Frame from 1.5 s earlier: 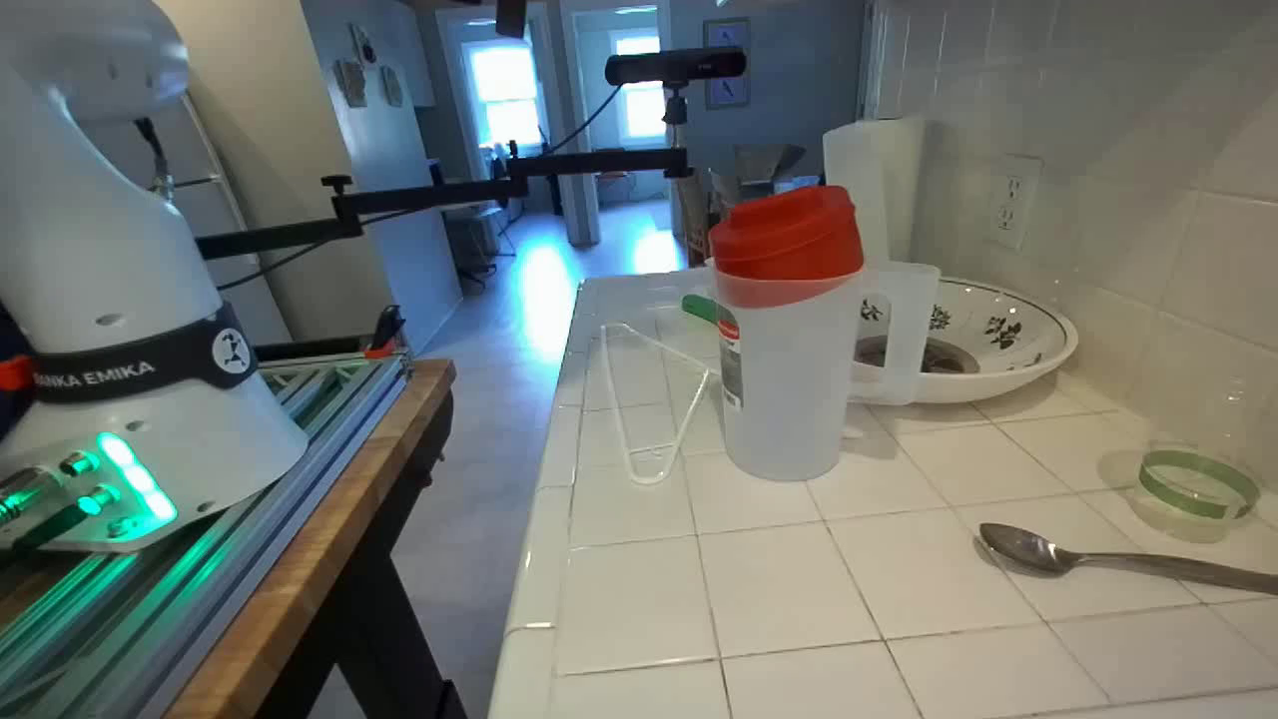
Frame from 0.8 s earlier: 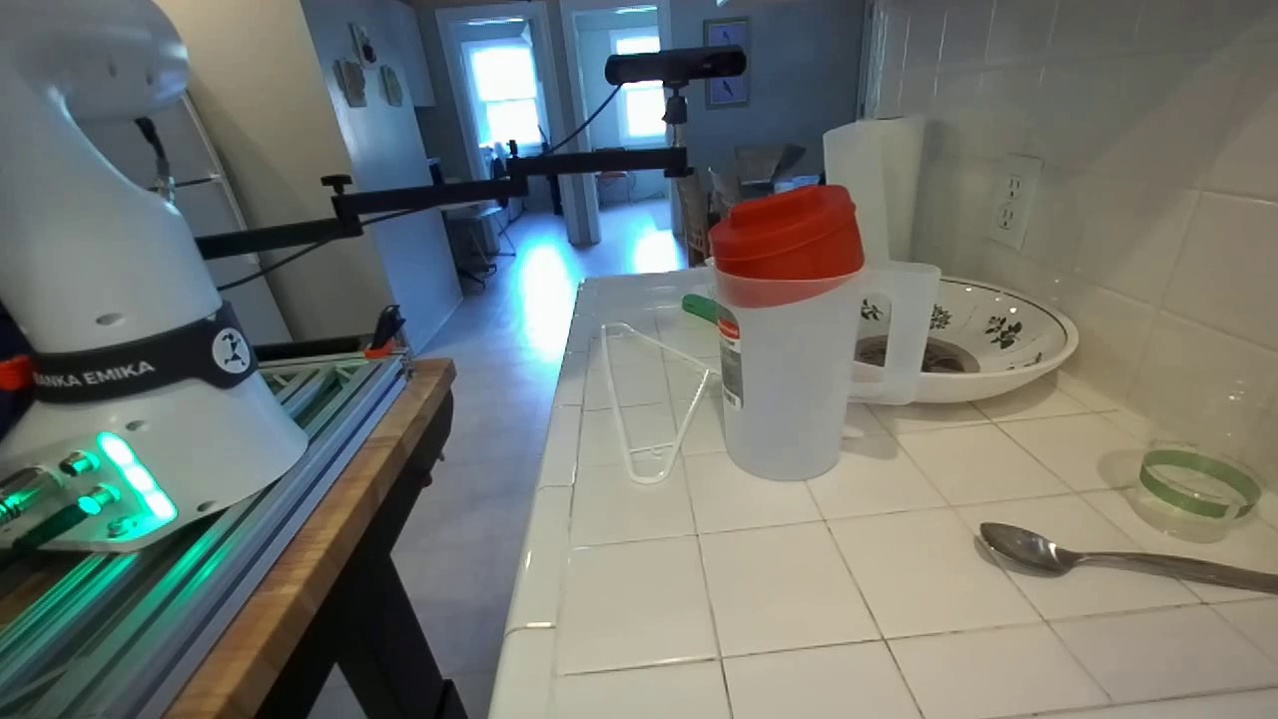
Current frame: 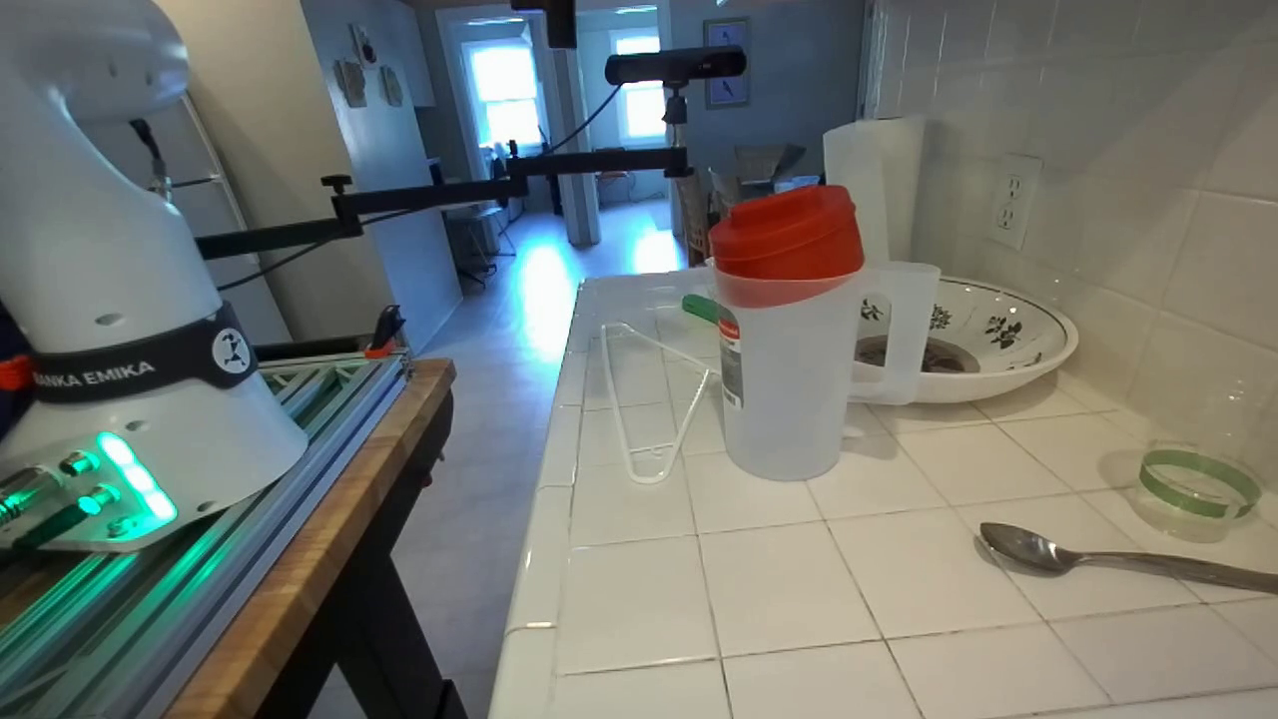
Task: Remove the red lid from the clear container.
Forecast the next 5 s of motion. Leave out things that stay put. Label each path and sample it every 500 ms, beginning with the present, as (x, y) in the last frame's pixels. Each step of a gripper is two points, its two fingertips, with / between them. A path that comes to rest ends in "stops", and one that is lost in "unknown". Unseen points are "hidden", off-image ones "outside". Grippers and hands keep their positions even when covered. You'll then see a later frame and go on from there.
gripper: (533, 9)/(563, 47) (604, 57)/(620, 81) (619, 99)/(631, 113) (619, 124)/(631, 132) (703, 107)/(694, 120) (759, 124)/(738, 125) (754, 135)/(736, 128) (740, 152)/(726, 143) (734, 174)/(721, 162) (746, 177)/(732, 164) (765, 186)/(749, 170)

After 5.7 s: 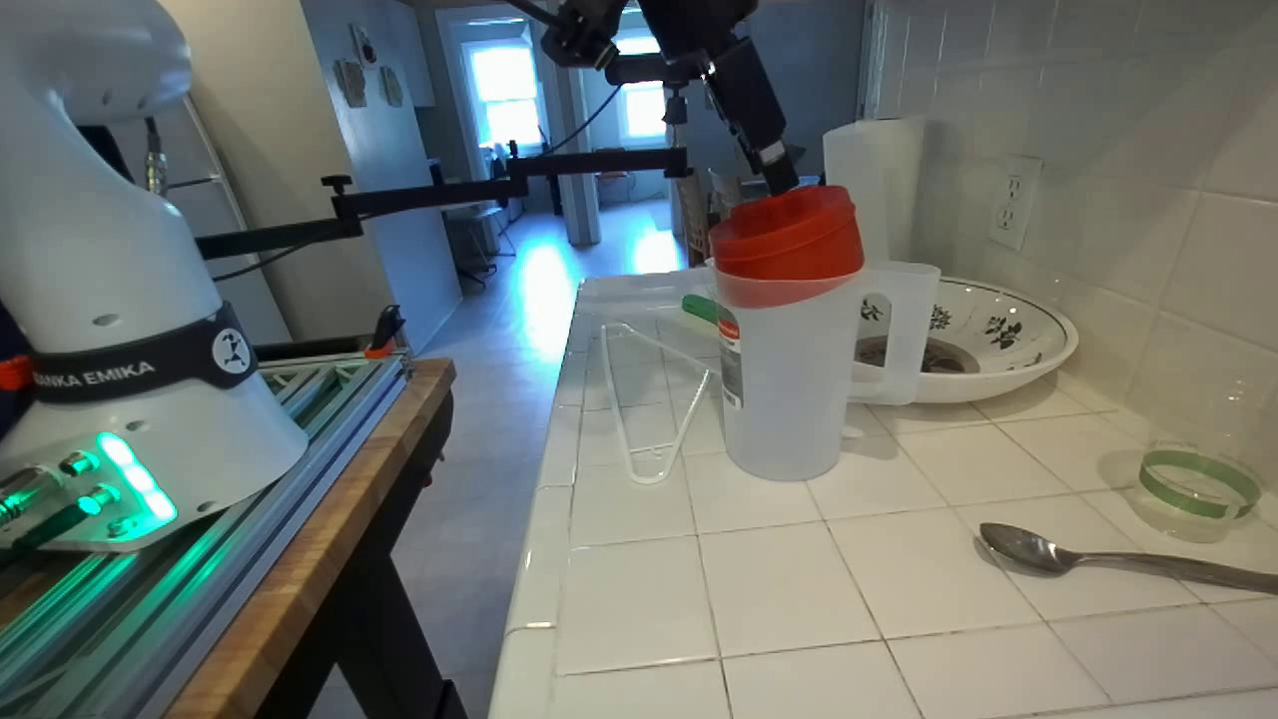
red plastic lid: (787, 244) (787, 244) (787, 244) (787, 244) (787, 244) (787, 235) (788, 224) (785, 211) (769, 185) (739, 156) (675, 174)
gripper: (787, 188)/(766, 171) (787, 192)/(765, 175) (786, 195)/(764, 177) (784, 200)/(763, 182) (784, 210)/(766, 193) (781, 214)/(774, 207) (781, 212)/(774, 205) (777, 177)/(769, 173) (762, 150)/(755, 148) (740, 99)/(733, 100) (662, 143)/(659, 142)

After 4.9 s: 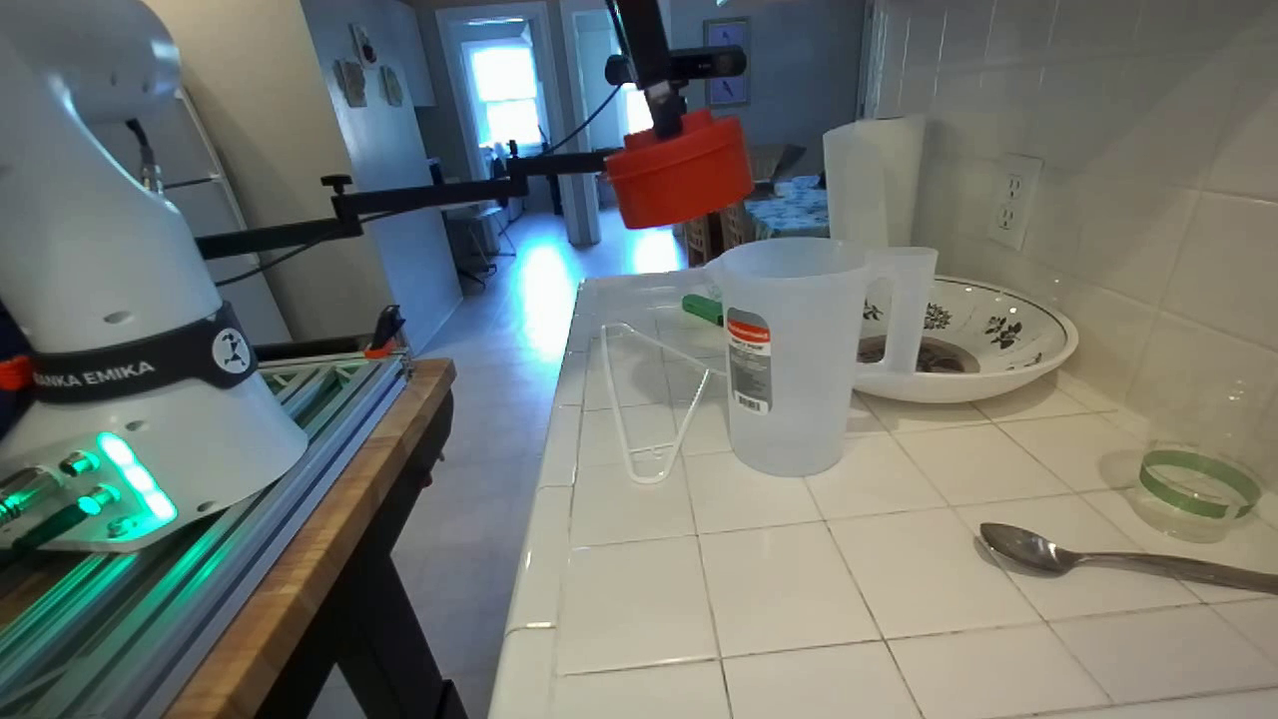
red plastic lid: (679, 172) (651, 190) (623, 209) (611, 253) (630, 331) (669, 399) (708, 460) (716, 506) (718, 526) (717, 539) (717, 539)
gripper: (673, 133)/(670, 133) (624, 163)/(624, 161) (611, 166)/(617, 163) (598, 198)/(612, 192) (610, 276)/(626, 266) (660, 358)/(670, 343) (696, 420)/(701, 400) (704, 471)/(709, 447) (704, 500)/(708, 474) stops

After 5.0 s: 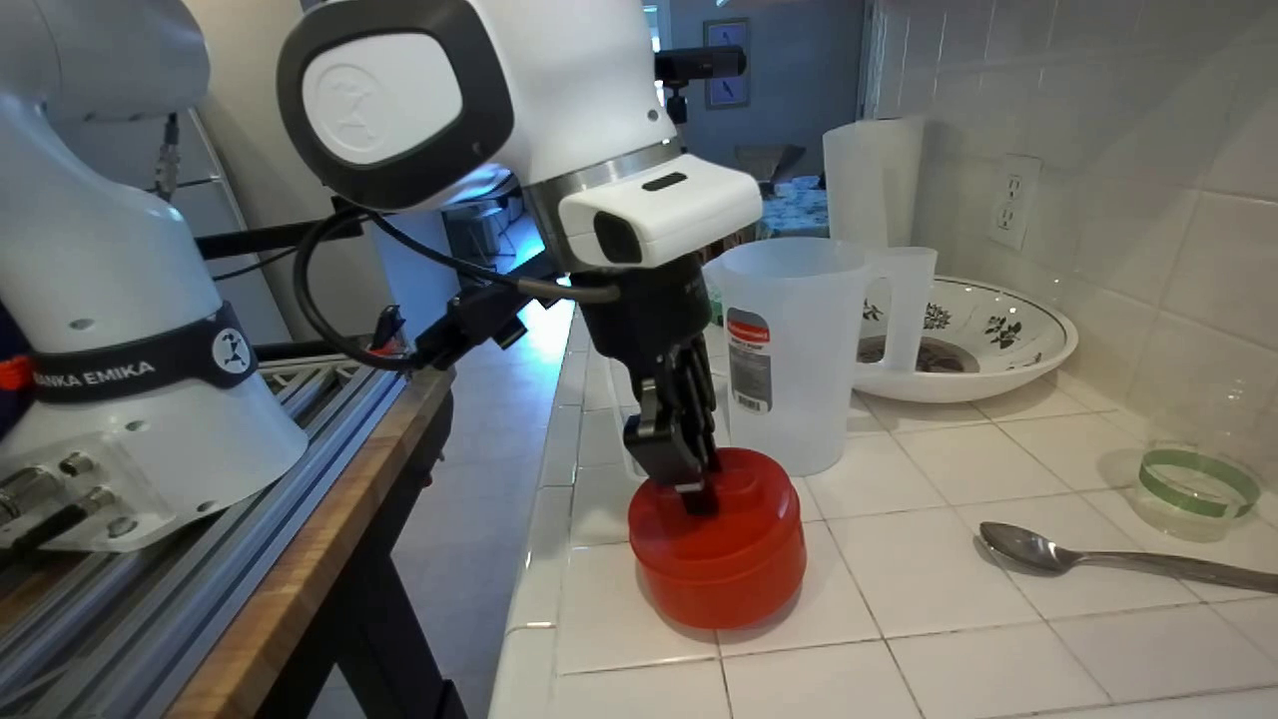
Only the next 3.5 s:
gripper: (704, 509)/(708, 483) (692, 528)/(703, 481) (688, 532)/(701, 477) (713, 462)/(721, 398) (711, 315)/(710, 283) (686, 234)/(689, 216) stops

